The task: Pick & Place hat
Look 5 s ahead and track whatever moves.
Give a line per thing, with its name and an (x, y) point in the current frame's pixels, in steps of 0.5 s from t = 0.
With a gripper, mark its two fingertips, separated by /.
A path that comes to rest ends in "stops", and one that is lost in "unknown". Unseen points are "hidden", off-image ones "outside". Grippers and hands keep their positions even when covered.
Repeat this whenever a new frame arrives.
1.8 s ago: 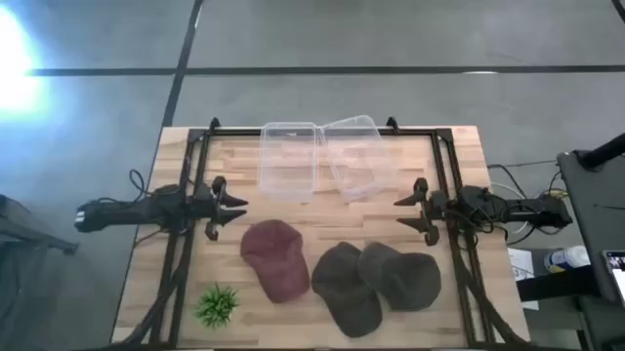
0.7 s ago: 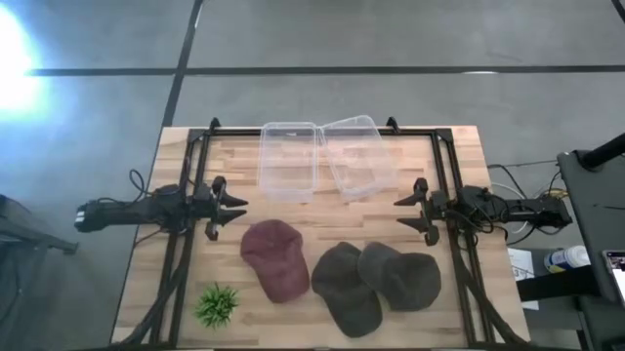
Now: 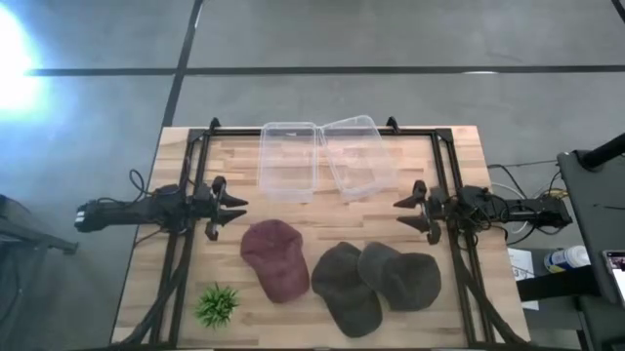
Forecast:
dark grey baseball cap: (400, 277) (400, 277) (400, 277) (400, 275) (398, 272) (397, 269) (388, 271) (387, 269) (385, 265) (381, 232) (377, 203)
dark grey baseball cap: (346, 289) (346, 289) (346, 289) (346, 287) (346, 285) (346, 283) (342, 287) (342, 286) (337, 282) (331, 280) (327, 279)
robot's left gripper: (247, 205)/(246, 212) (247, 205)/(246, 212) (247, 199)/(246, 205) (238, 175)/(236, 174) (267, 202)/(266, 205) (325, 220)/(328, 223) (349, 236)/(354, 240) (353, 246)/(357, 249) (365, 248)/(368, 251) (363, 243)/(363, 243) (349, 181)/(349, 181)
robot's right gripper: (397, 218)/(394, 206) (399, 215)/(394, 216) (391, 243)/(395, 249) (388, 256)/(397, 262) (389, 270)/(400, 272) (385, 265)/(395, 265) (377, 266)/(386, 264) (375, 264)/(384, 262) (374, 262)/(383, 261) (378, 265)/(384, 263) (393, 254)/(394, 250)

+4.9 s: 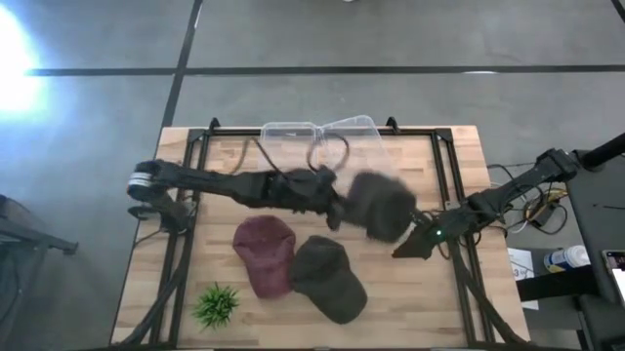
dark grey baseball cap: (379, 206) (371, 190) (363, 175) (355, 159) stops
dark grey baseball cap: (327, 279) (327, 279) (327, 279) (327, 279) (327, 279) (326, 279) (321, 278) (323, 273) (335, 237) (364, 154) (363, 143)
robot's left gripper: (355, 200)/(355, 200) (330, 135)/(330, 135) (350, 143)/(350, 144) (341, 144)/(348, 148) (333, 219)/(334, 229) (315, 252)/(315, 261) (306, 264)/(305, 273) (323, 269)/(323, 279) (325, 238)/(325, 250) (282, 173)/(288, 183) (265, 213)/(270, 222)
robot's right gripper: (393, 256)/(394, 253) (390, 241)/(395, 239) (390, 239)/(395, 236) (390, 240)/(395, 237) (381, 268)/(387, 266) (367, 309)/(375, 309) (338, 300)/(346, 301) (336, 286)/(340, 286) (351, 263)/(351, 263) (389, 160)/(389, 160) (370, 157)/(371, 156)

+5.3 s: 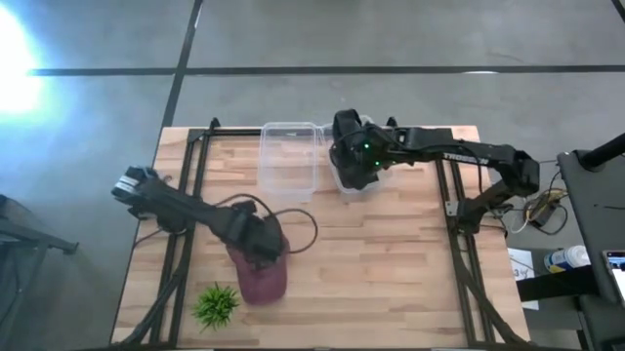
maroon baseball cap: (258, 262) (262, 263) (288, 252) (294, 249) (292, 253) (290, 267) (289, 226) (288, 185) (286, 161) stops
robot's left gripper: (260, 233)/(262, 243) (269, 264)/(271, 273) (300, 240)/(304, 248) (292, 235)/(294, 245) (281, 260)/(283, 268) (298, 264)/(299, 273) (272, 207)/(274, 218) (259, 194)/(262, 206) (268, 205)/(271, 216) (287, 211)/(288, 222) (268, 198)/(271, 206)
robot's right gripper: (352, 168)/(358, 162) (365, 209)/(369, 194) (359, 269)/(369, 262) (319, 293)/(328, 293) (298, 278)/(307, 279) (304, 268)/(307, 268) (318, 211)/(318, 211) (304, 147)/(304, 147) (278, 157)/(287, 152) (335, 190)/(342, 177) (398, 201)/(403, 192)

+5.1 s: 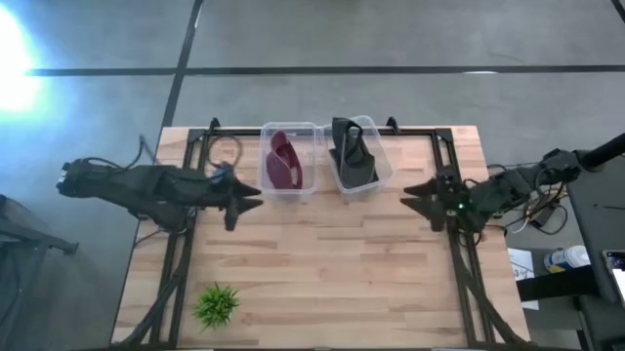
robot's left gripper: (261, 193)/(263, 201) (250, 199)/(247, 209) (231, 188)/(230, 196) (241, 187)/(243, 194) (242, 185)/(244, 192) (246, 210)/(243, 220) (247, 204)/(246, 214) stops
robot's right gripper: (400, 201)/(403, 192) (391, 215)/(386, 202) (396, 213)/(390, 199) (389, 216)/(385, 203) (387, 225)/(384, 213) (387, 225)/(385, 213) (387, 225)/(385, 213) (389, 228)/(386, 216) (402, 228)/(397, 212) stops

